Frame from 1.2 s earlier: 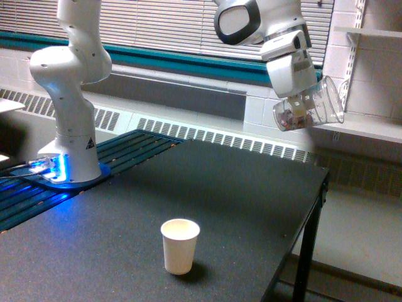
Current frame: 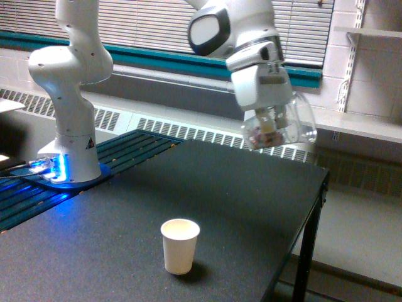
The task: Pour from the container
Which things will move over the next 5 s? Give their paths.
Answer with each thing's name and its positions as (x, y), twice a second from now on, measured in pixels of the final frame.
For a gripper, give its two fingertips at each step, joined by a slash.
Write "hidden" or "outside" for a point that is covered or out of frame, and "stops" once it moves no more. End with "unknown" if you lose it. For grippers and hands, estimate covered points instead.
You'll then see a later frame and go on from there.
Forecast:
clear plastic container: (280, 125) (243, 147) (208, 165) (176, 179) (155, 195) (152, 202) (152, 201) (151, 200) (150, 199) (153, 197) (159, 196)
red and white wrapped candies: (264, 138) (228, 160) (193, 176) (160, 188) (140, 203) (139, 209) (139, 208) (141, 208) (143, 208) (146, 206) (152, 204)
gripper: (277, 127)/(279, 127) (238, 153)/(239, 153) (209, 166)/(211, 165) (169, 183)/(171, 182) (152, 198)/(154, 198) (150, 208)/(152, 208) (151, 204)/(153, 204) (149, 199)/(150, 199) (148, 199)/(150, 199) (152, 198)/(153, 198) (158, 195)/(159, 196)

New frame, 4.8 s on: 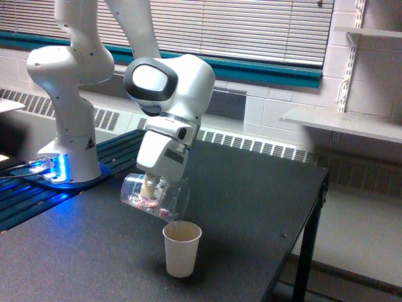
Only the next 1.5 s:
clear plastic container: (155, 196) (162, 196) stops
red and white wrapped candies: (148, 205) (158, 205) (174, 217) (189, 233)
gripper: (155, 197)/(156, 197) (163, 196)/(164, 196) stops

